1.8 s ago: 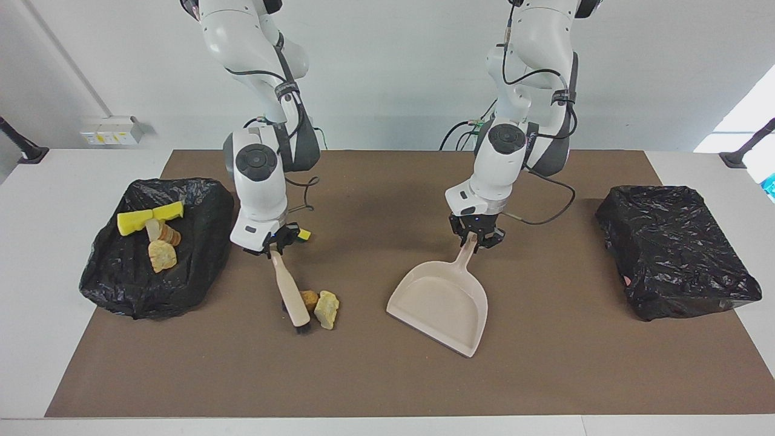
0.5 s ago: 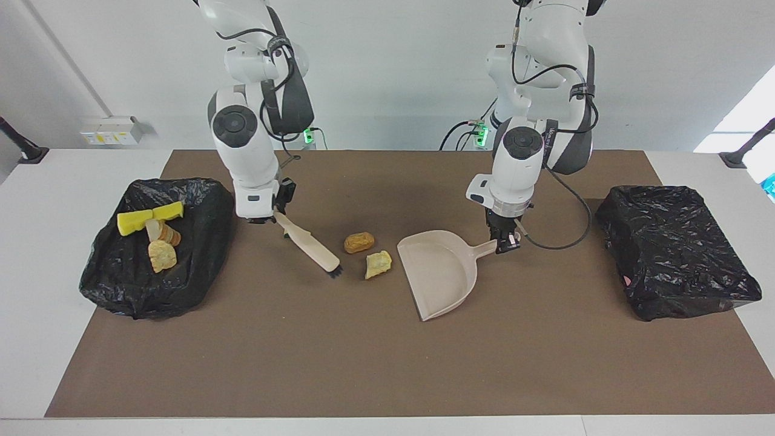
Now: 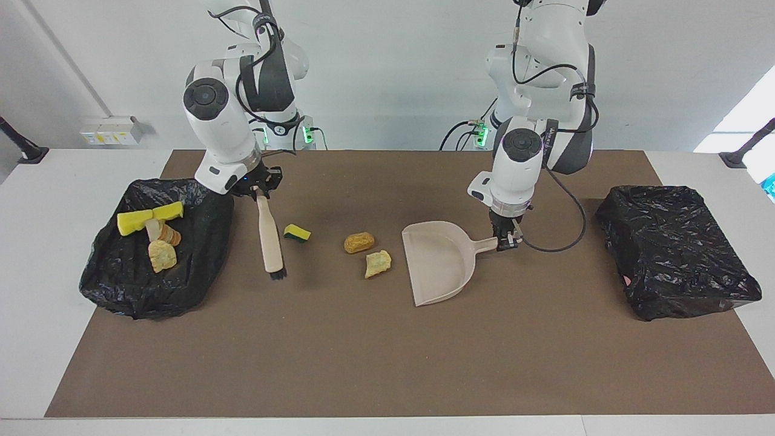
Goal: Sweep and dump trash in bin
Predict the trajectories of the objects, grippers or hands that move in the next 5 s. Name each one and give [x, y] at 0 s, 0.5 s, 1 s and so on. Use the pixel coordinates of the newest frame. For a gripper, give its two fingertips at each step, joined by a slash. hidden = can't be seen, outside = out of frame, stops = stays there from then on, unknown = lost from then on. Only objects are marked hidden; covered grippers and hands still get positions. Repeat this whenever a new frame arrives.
beige hand brush: [270, 239] [266, 217] [282, 225] [324, 236] [373, 241] [425, 230] [391, 235] [378, 211] [359, 229] [383, 228] [404, 223]
beige dustpan: [441, 259] [441, 258] [441, 258] [441, 258] [441, 258] [441, 258] [446, 262] [457, 262] [458, 254] stops
yellow sponge piece: [298, 233] [298, 233] [304, 236] [343, 257] [390, 263] [444, 253] [413, 263] [387, 253] [386, 249] [403, 246] [422, 241]
brown bread piece: [358, 242] [358, 242] [358, 242] [362, 242] [392, 237] [441, 231] [438, 239] [447, 237] [448, 231] stops
pale yellow food scrap: [378, 263] [378, 263] [378, 263] [380, 262] [403, 257] [454, 248] [454, 252] [465, 251] [465, 243] stops
robot's left gripper: [497, 239]/[500, 249] [496, 239]/[499, 249] [496, 238]/[499, 248] [496, 238]/[499, 248] [496, 238]/[499, 248] [496, 238]/[499, 247] [500, 237]/[505, 247] [512, 233]/[518, 243] [511, 228]/[516, 237] stops
robot's right gripper: [257, 198]/[267, 196] [266, 179]/[275, 179] [285, 189]/[294, 190] [322, 203]/[330, 203] [366, 207]/[375, 206] [412, 197]/[420, 194] [380, 198]/[388, 196] [365, 172]/[374, 170] [350, 192]/[359, 191] [368, 198]/[377, 196] [409, 186]/[417, 184]

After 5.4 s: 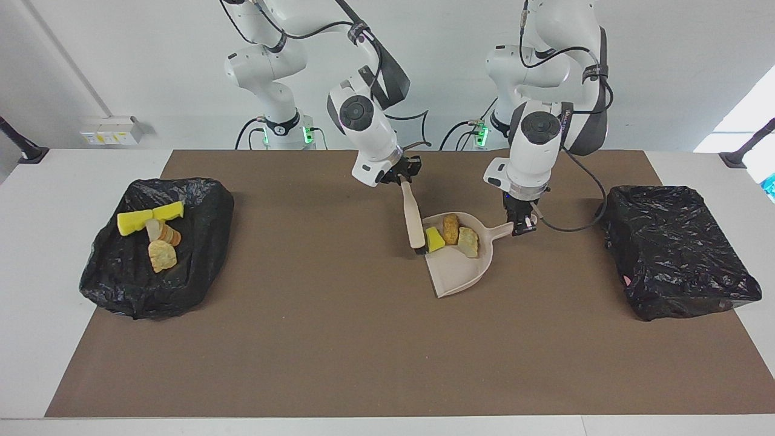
beige hand brush: [413, 219] [406, 205] [412, 183] [422, 179] stops
beige dustpan: [457, 252] [474, 252] [520, 231] [581, 209] [650, 188] [711, 184] [737, 193] [737, 201] [743, 205] [737, 212] [719, 225]
yellow sponge piece: [434, 239] [448, 241] [492, 221] [550, 201] [618, 183] [676, 183] [695, 201] [681, 219] [687, 224] [687, 224] hidden
brown bread piece: [451, 229] [465, 230] [506, 211] [562, 188] [625, 167] [681, 166] [703, 181] [665, 200] [633, 212] stops
pale yellow food scrap: [467, 241] [484, 242] [528, 221] [586, 197] [653, 176] [713, 172] [737, 182] [703, 211] [676, 234] [674, 235] hidden
robot's left gripper: [511, 225]/[516, 234] [525, 224]/[531, 234] [577, 201]/[584, 210] [630, 172]/[639, 182] [703, 141]/[714, 149] [762, 133]/outside outside outside outside outside outside
robot's right gripper: [400, 183]/[408, 181] [391, 171]/[399, 169] [399, 150]/[407, 149] [415, 145]/[423, 145] [413, 151]/[427, 151] [399, 141]/[429, 140] [359, 135]/[393, 130] [283, 154]/[322, 145] [225, 157]/[267, 150] [182, 157]/[225, 160] [170, 152]/[213, 156]

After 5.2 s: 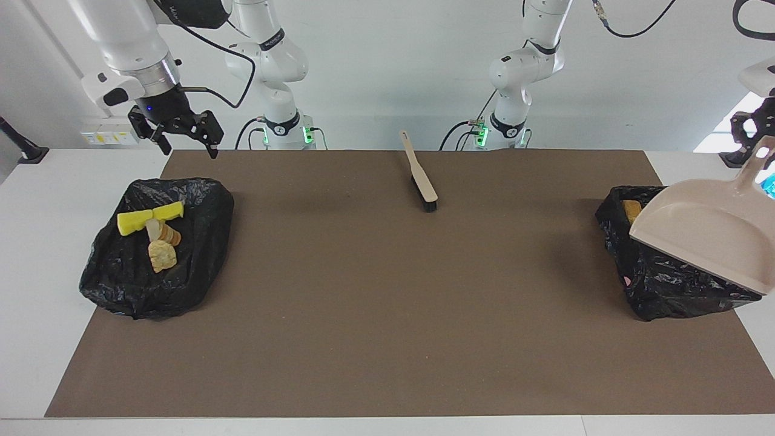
beige dustpan: [712, 230] [662, 239] [605, 253] [518, 267] [456, 281] [438, 283] [422, 284] stops
robot's left gripper: [748, 160]/[768, 165] [678, 169]/[695, 174] [600, 183]/[615, 185] [515, 199]/[528, 201] [452, 222]/[464, 224] [425, 229]/[436, 230] [418, 226]/[430, 228] [417, 226]/[428, 227] [412, 224]/[440, 226] [436, 226]/[469, 225] [496, 196]/[532, 194]

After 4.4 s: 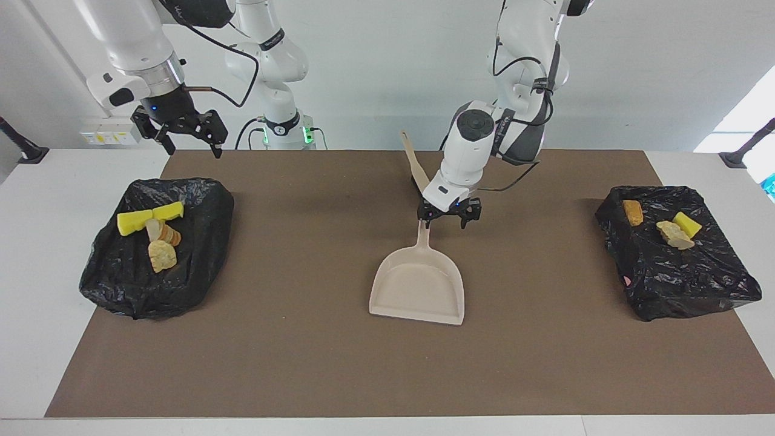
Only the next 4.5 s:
robot's left gripper: [427, 226]/[459, 226] [475, 206]/[511, 204] [517, 187]/[553, 186] [555, 177]/[590, 175] [609, 166]/[641, 163] [647, 155]/[685, 150] [622, 149]/[665, 147] [612, 137]/[654, 137] [608, 135]/[650, 135] [606, 132]/[648, 133]

